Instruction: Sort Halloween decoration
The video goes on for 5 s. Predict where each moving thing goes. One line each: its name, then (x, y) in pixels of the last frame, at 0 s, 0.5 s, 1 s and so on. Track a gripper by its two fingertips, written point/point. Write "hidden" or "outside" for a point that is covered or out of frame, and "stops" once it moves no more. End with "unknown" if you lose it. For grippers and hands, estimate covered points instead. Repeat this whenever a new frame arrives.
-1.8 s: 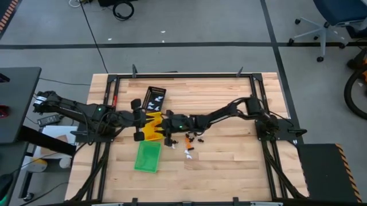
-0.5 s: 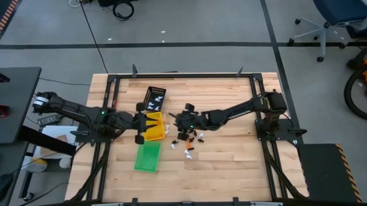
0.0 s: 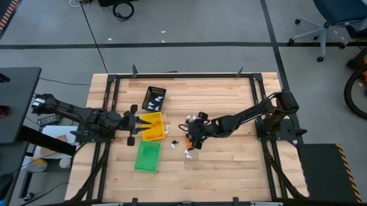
black spider decoration: hidden (201, 140) hidden hidden hidden hidden hidden (160, 146) (155, 150) (154, 153) (156, 153)
robot's right gripper: (188, 133)/(190, 126) (201, 134)/(204, 125) (202, 141)/(203, 133) (203, 146)/(204, 139) (201, 147)/(202, 142) (199, 144)/(200, 142) (182, 139)/(182, 137) (171, 141)/(171, 140) (152, 152)/(152, 150) (156, 151)/(155, 145) (171, 148)/(170, 142)

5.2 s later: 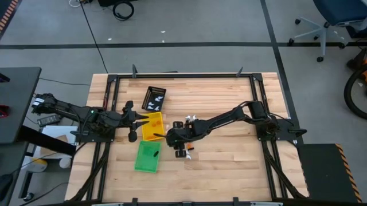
robot's right gripper: (172, 145)/(172, 140) (176, 144)/(176, 139) (176, 142)/(176, 141) (167, 146)/(167, 145) (156, 151)/(155, 150) (154, 152)/(153, 146) (164, 147)/(164, 141) (170, 148)/(170, 142) (173, 148)/(173, 142) (172, 145)/(172, 142) (171, 143)/(171, 140)

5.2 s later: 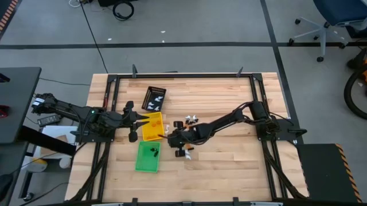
robot's right gripper: (170, 141)/(170, 138) (167, 125)/(167, 121) (153, 106)/(153, 103) (151, 101)/(152, 98) (153, 102)/(154, 98) (162, 111)/(162, 107) (179, 131)/(179, 127) (185, 131)/(186, 127) (170, 131)/(171, 123) (165, 129)/(166, 120) (166, 129)/(167, 122)

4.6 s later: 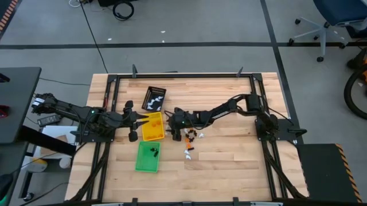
white ghost decoration: (167, 127) (167, 126) (168, 126) (168, 126) (168, 125) (168, 125) hidden hidden hidden hidden (159, 108)
robot's right gripper: (166, 130)/(167, 121) (166, 128)/(166, 121) (167, 128)/(167, 124) (170, 125)/(170, 124) (169, 128)/(170, 124) (164, 126)/(165, 121) (165, 128)/(165, 123) (168, 125)/(169, 124) (171, 122)/(171, 120) (162, 106)/(163, 104) (159, 97)/(160, 94)

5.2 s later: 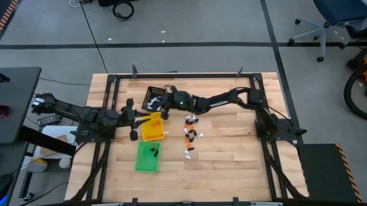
robot's right gripper: (155, 100)/(156, 98) (153, 103)/(154, 100) (158, 103)/(160, 99) (182, 124)/(182, 120) (197, 136)/(196, 131) (202, 138)/(201, 133) (201, 137)/(201, 134) (198, 134)/(198, 132) (174, 119)/(175, 117) (153, 99)/(154, 97) (156, 100)/(157, 98)

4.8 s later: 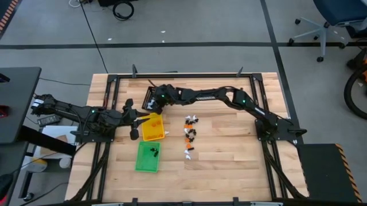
robot's right gripper: (155, 100)/(156, 98) (155, 101)/(157, 98) (156, 96)/(158, 93) (168, 120)/(169, 115) (178, 133)/(179, 128) (174, 131)/(174, 127) (173, 132)/(173, 125) (168, 134)/(169, 127) (165, 137)/(165, 130) (167, 135)/(167, 132) (173, 127)/(173, 125)

